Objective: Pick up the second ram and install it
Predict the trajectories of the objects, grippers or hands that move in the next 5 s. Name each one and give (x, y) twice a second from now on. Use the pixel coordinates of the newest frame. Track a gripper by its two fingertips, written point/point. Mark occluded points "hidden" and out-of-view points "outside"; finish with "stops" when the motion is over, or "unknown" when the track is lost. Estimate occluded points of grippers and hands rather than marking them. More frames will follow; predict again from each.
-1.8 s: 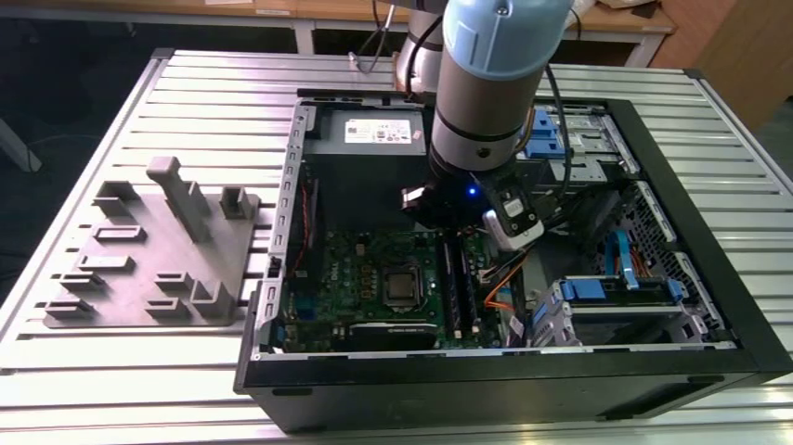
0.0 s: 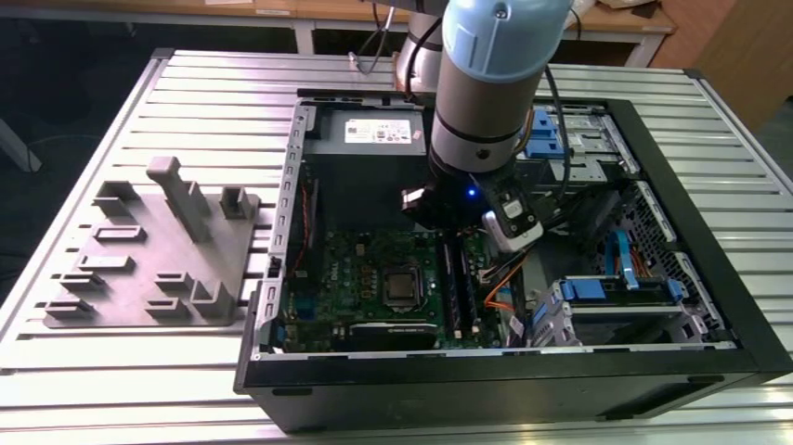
gripper: (451, 244)/(451, 244) (451, 244)/(451, 244) (451, 244)/(451, 244) (451, 244)/(451, 244) (452, 240)/(452, 240) (452, 238)/(452, 238) (452, 238)/(452, 238) (453, 243)/(453, 243) (454, 250)/(454, 250) (455, 259)/(455, 259) (457, 267)/(457, 267)

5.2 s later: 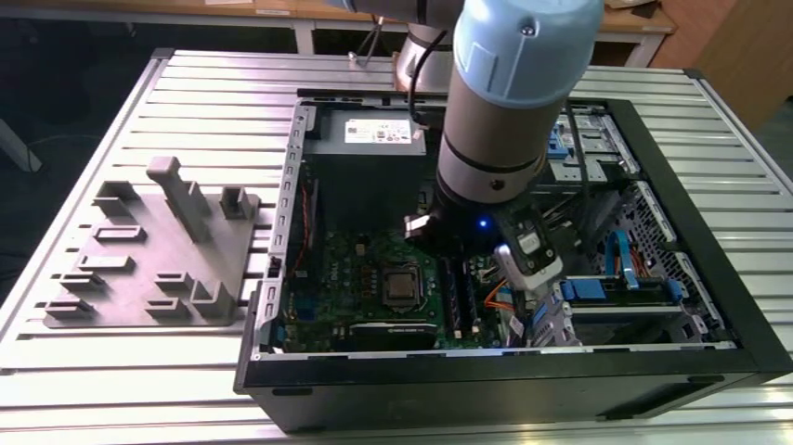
gripper: (457, 271)/(457, 271) (458, 277)/(458, 277) (460, 287)/(460, 287) (461, 296)/(461, 296) (462, 301)/(462, 301) (462, 304)/(462, 304) stops

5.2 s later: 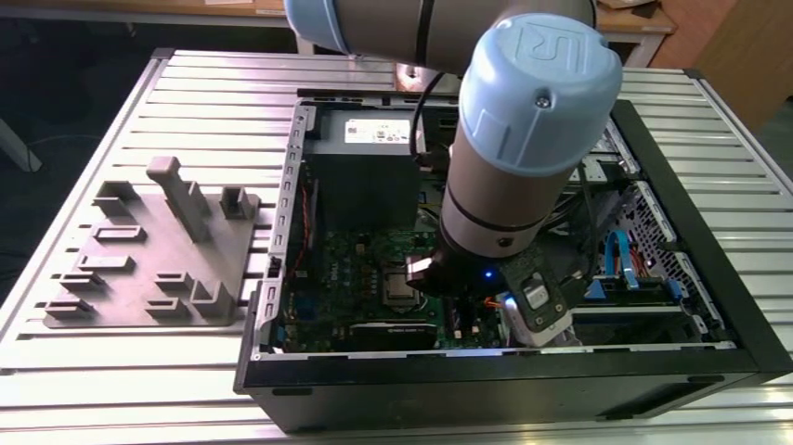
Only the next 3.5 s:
gripper: (461, 308)/(461, 308) (461, 309)/(461, 309) (461, 309)/(461, 309) (461, 308)/(461, 308) (463, 302)/(463, 302) (464, 297)/(464, 297) (464, 296)/(464, 296) (463, 286)/(463, 286)

